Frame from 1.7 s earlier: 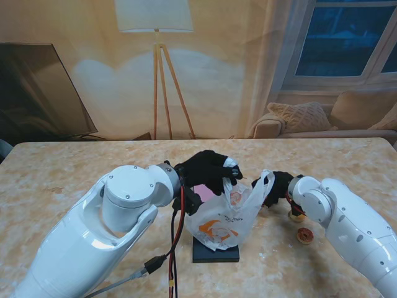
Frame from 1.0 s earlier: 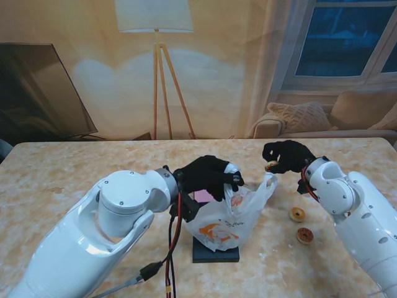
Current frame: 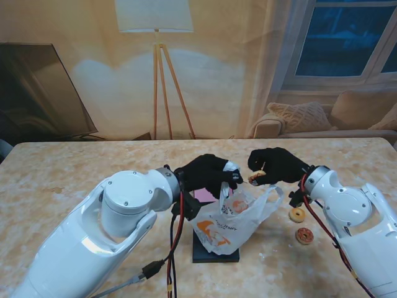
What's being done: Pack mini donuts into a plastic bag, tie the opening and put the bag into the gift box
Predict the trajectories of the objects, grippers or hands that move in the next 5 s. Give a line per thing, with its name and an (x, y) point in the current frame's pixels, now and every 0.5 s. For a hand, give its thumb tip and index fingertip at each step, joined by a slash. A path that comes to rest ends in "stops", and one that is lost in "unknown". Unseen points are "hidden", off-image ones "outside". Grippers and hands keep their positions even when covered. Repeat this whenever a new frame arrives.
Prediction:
white plastic bag with orange logo: (233, 218) (229, 218) (225, 218) (224, 219) (223, 219) (226, 218) (235, 214) (235, 213) (234, 213) stops
mini donut with dark icing: (256, 177) (250, 184) (245, 190) (243, 194) hidden hidden hidden hidden hidden hidden hidden
right hand: (251, 182)/(254, 169) (246, 190)/(246, 177) (241, 198)/(238, 184) (239, 200)/(237, 187) (239, 201)/(237, 186) (245, 195)/(243, 181) (262, 179)/(260, 171) (265, 165)/(262, 157) (275, 172)/(275, 165) (285, 186)/(286, 177) (292, 206)/(292, 192)

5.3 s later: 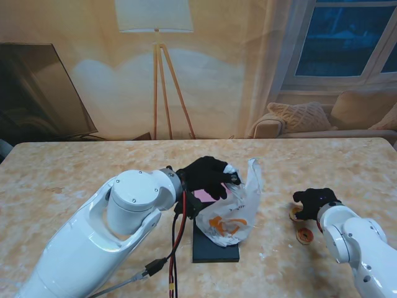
yellow mini donut: (297, 215) (296, 216) (294, 217) (289, 203) (284, 189) (277, 170) (266, 148) (248, 146) (241, 152) (250, 169) (249, 181)
left hand: (236, 178)/(239, 183) (236, 178)/(239, 183) (236, 178)/(239, 183) (235, 178)/(238, 183) (235, 178)/(238, 183) (234, 182)/(238, 187) (234, 189)/(238, 193) (234, 189)/(237, 193) (233, 187)/(237, 191) (232, 181)/(235, 186) (232, 180)/(235, 185)
right hand: (296, 216)/(295, 200) (294, 218)/(295, 203) (292, 222)/(294, 208) (287, 208)/(289, 195) (281, 193)/(283, 181) (275, 173)/(277, 162) (263, 152)/(267, 140) (245, 149)/(249, 138) (240, 155)/(242, 143) (250, 173)/(249, 161) (249, 185)/(247, 171)

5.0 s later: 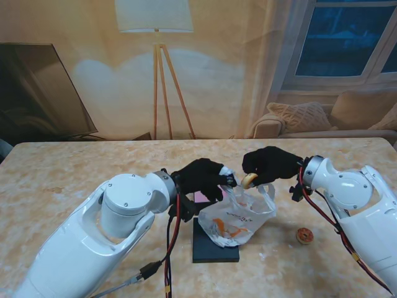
yellow mini donut: (249, 181) (250, 191) (250, 200) hidden hidden hidden hidden hidden hidden hidden hidden
red sprinkled mini donut: (305, 236) (305, 236) (305, 236) (305, 236) (305, 236) (305, 236) (305, 236) (305, 236) (305, 235) (303, 233) (300, 227)
right hand: (249, 185)/(247, 171) (251, 196)/(246, 182) (251, 205)/(244, 192) (251, 201)/(245, 189) (252, 193)/(247, 184) (259, 176)/(258, 166) (273, 177)/(275, 166) (286, 212)/(290, 206) (293, 234)/(296, 233) (291, 236)/(294, 235) (289, 230)/(291, 228)

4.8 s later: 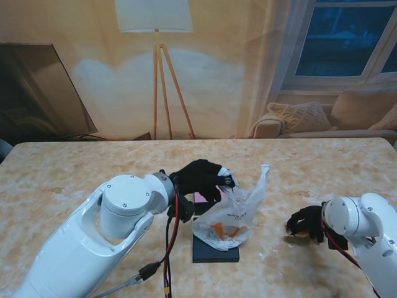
red sprinkled mini donut: (301, 230) (298, 223) (293, 218) (294, 203) (290, 173) (281, 150) (258, 144) (254, 161) (250, 179) (248, 188) (247, 196)
left hand: (230, 181)/(233, 186) (230, 181)/(233, 186) (230, 180)/(233, 185) (229, 180)/(233, 185) (230, 188)/(233, 193) (230, 193)/(234, 199) (229, 191)/(233, 197) (229, 186)/(233, 191) (229, 181)/(233, 185) stops
right hand: (289, 232)/(290, 230) (288, 227)/(292, 225) (290, 229)/(285, 219) (292, 214)/(287, 207) (285, 185)/(282, 176) (275, 161)/(273, 153) (252, 154)/(250, 146) (252, 172)/(247, 164) (251, 190)/(245, 181) (250, 200)/(242, 191) (250, 207)/(241, 199)

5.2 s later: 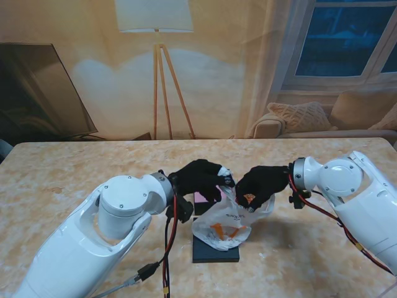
red sprinkled mini donut: (247, 199) (245, 201) (242, 201) (240, 199) (239, 200) (238, 204) hidden hidden hidden hidden hidden
right hand: (251, 210)/(240, 201) (251, 210)/(237, 205) (252, 210)/(237, 195) (252, 209)/(236, 183) (254, 210)/(237, 183) (254, 202)/(237, 180) (252, 177)/(239, 161) (271, 172)/(260, 151) (283, 183)/(269, 160) (270, 183)/(258, 161) (262, 178)/(252, 165)

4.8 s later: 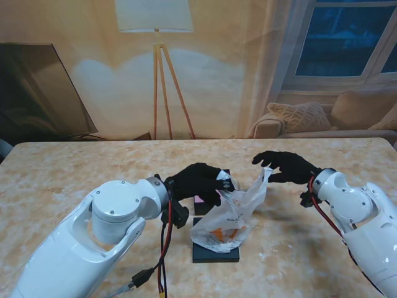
left hand: (229, 184)/(233, 189) (228, 185)/(233, 190) (229, 187)/(233, 191) (226, 186)/(234, 187) (221, 189)/(231, 186) (216, 193)/(229, 184) (214, 196)/(228, 186) (215, 200)/(230, 194) (218, 200)/(231, 192) (218, 197)/(229, 189) (218, 197)/(231, 186)
right hand: (265, 179)/(253, 163) (256, 176)/(250, 167) (247, 170)/(247, 165) (243, 163)/(243, 159) (240, 164)/(241, 159) (237, 165)/(238, 160) (235, 165)/(235, 159) (233, 164)/(229, 157) (233, 163)/(226, 156) stops

